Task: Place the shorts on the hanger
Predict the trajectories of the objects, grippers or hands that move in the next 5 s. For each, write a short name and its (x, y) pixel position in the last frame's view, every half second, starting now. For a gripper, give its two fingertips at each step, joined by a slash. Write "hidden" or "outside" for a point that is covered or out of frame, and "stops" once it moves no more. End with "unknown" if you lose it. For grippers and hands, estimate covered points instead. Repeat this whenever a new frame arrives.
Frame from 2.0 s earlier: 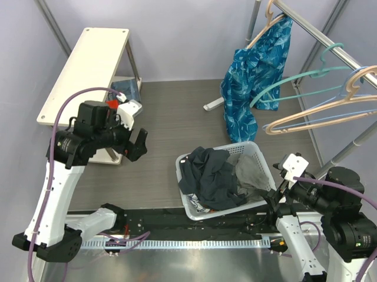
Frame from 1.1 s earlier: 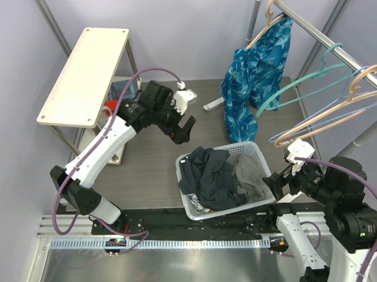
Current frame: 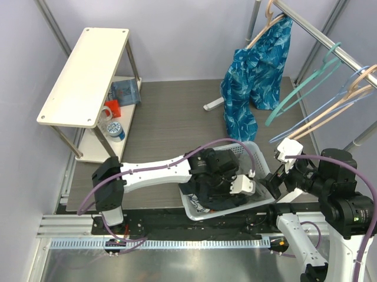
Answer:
dark navy shorts: (211, 179) (207, 167) (198, 159) (193, 155) (194, 157) (195, 163) (191, 156) (189, 156) (187, 154) (183, 155) (184, 156)
robot's left gripper: (225, 194)/(224, 200) (204, 140)/(204, 141) (179, 115)/(180, 116) (175, 108)/(175, 109) (181, 110)/(181, 111) (160, 113)/(176, 127) (165, 117)/(181, 136) (169, 107)/(184, 122) (172, 112)/(172, 112) (156, 106)/(157, 106) (157, 104)/(158, 104)
robot's right gripper: (259, 178)/(277, 157) (253, 169)/(267, 148) (243, 148)/(255, 128) (217, 135)/(224, 114) (202, 138)/(202, 138) (195, 123)/(196, 123) (185, 109)/(186, 110) (181, 107)/(182, 107) (177, 105)/(178, 105) (186, 118)/(203, 109) (196, 145)/(209, 126)

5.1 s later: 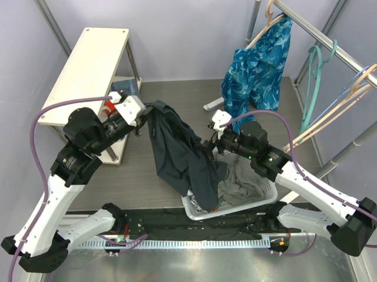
dark navy shorts: (184, 156) (184, 156) (184, 155) (176, 132) (175, 121) (192, 172) (190, 184) (193, 183) stops
robot's left gripper: (158, 103)/(158, 104) (158, 102)/(159, 103) (157, 100)/(157, 100) (143, 76)/(143, 77) (140, 79)/(140, 80) (166, 157)/(166, 158) (159, 180)/(160, 180) (153, 166)/(159, 183) (174, 112)/(184, 132) (252, 128)/(261, 152) (280, 131)/(290, 151)
robot's right gripper: (195, 146)/(208, 126) (190, 147)/(200, 130) (188, 141)/(198, 129) (196, 110)/(197, 109) (226, 102)/(226, 100) (234, 162)/(234, 160) (231, 176)/(231, 175) (225, 171)/(226, 151) (247, 140)/(262, 112) (314, 111)/(352, 103) (376, 124)/outside

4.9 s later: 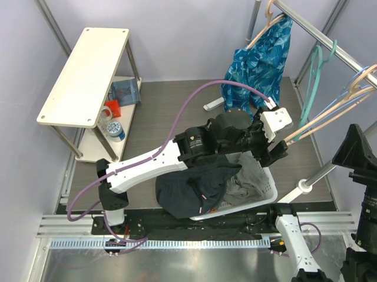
beige plastic hanger: (336, 109) (338, 108) (340, 108) (340, 109) (330, 116) (322, 120) (316, 127) (292, 153) (251, 154) (200, 131) (169, 105)
teal plastic hanger: (315, 82) (315, 80) (313, 80) (310, 79) (308, 76) (305, 74) (303, 74) (316, 74) (317, 75) (306, 77) (305, 76)
light blue wire hanger: (336, 106) (336, 106) (336, 105) (333, 104) (328, 101) (320, 96) (313, 95) (327, 96) (332, 96) (328, 96) (331, 98)
robot's left gripper: (276, 131)/(287, 153) (287, 135)/(288, 137) (291, 131)/(292, 132) (292, 123)/(292, 123) (285, 123)/(286, 123) (279, 125)/(280, 126) (266, 136)/(266, 136) (253, 161)/(253, 162) (210, 157)/(211, 158) (164, 147)/(164, 148) (144, 131)/(144, 131)
robot's right gripper: (356, 119)/outside outside (373, 132)/outside (373, 132)/outside (370, 130)/outside (354, 132)/outside (348, 131)/outside (342, 131)/outside (291, 141)/(326, 135) (254, 148)/(273, 130) (254, 101)/(262, 100)

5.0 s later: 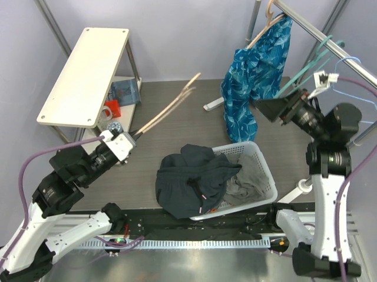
beige plastic hanger: (170, 106) (153, 71) (153, 56) (154, 53) (164, 48) (177, 76) (205, 120) (217, 145) (215, 144) (216, 148) (223, 152)
robot's left gripper: (144, 131)/(144, 131) (140, 110)/(140, 110) (149, 100)/(149, 101) (154, 98)/(154, 98) (147, 96)/(154, 108) (112, 108)/(136, 128) (134, 119)/(151, 148) (171, 124)/(176, 153) (178, 151)/(178, 152) (178, 158)/(178, 159) (162, 138)/(172, 155)
robot's right gripper: (254, 101)/(262, 100) (210, 66)/(221, 71) (183, 56)/(194, 68) (175, 45)/(180, 51) (177, 39)/(178, 40) (186, 62)/(187, 61) (216, 113)/(217, 111) (214, 137)/(214, 135) (210, 152)/(211, 132) (210, 152)/(211, 136) (212, 148)/(212, 146)

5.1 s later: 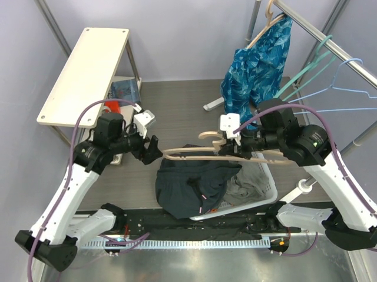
dark navy shorts: (194, 182) (194, 182) (194, 182) (193, 182) (194, 181) (195, 180) (191, 177) (187, 177) (185, 178) stops
beige plastic hanger: (225, 153) (231, 162) (232, 163) (228, 160) (223, 159) (212, 159) (202, 159) (199, 160) (197, 157) (191, 153) (190, 149)
robot's left gripper: (152, 141)/(163, 154) (151, 161)/(162, 166) (156, 169)/(165, 173) (161, 169)/(161, 170) (160, 163)/(161, 163) (162, 159)/(162, 159) (167, 155)/(171, 159) (149, 146)/(153, 168) (163, 158)/(163, 168) (160, 164)/(161, 166) (162, 161)/(162, 163)
robot's right gripper: (219, 151)/(219, 149) (226, 160)/(226, 159) (227, 162)/(227, 160) (225, 157)/(225, 156) (220, 158)/(219, 157) (207, 158)/(207, 156) (196, 158)/(196, 157) (195, 159)/(195, 158) (194, 158)/(194, 157) (201, 159)/(206, 140) (220, 168)/(228, 158)

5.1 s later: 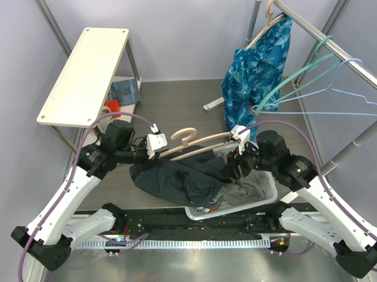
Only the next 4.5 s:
dark navy shorts: (182, 178) (182, 177) (181, 177) (179, 176) (178, 175) (178, 172) (178, 171) (183, 171) (193, 170) (200, 166)
beige plastic hanger: (190, 148) (190, 144) (190, 140) (184, 148) (178, 157) (179, 154) (182, 153) (186, 153) (192, 152) (203, 147)
robot's left gripper: (162, 161)/(162, 163) (161, 160)/(162, 162) (160, 158)/(161, 160) (151, 163)/(152, 165) (144, 170)/(145, 172) (146, 159)/(147, 161) (152, 162)/(152, 164) (155, 164)/(155, 166) (164, 156)/(163, 158) (161, 133)/(165, 154)
robot's right gripper: (222, 171)/(229, 161) (222, 178)/(228, 166) (225, 179)/(229, 170) (234, 154)/(235, 154) (237, 149)/(237, 149) (239, 149)/(240, 149) (231, 148)/(231, 148) (219, 153)/(224, 135) (199, 162)/(198, 152) (209, 150)/(209, 149)

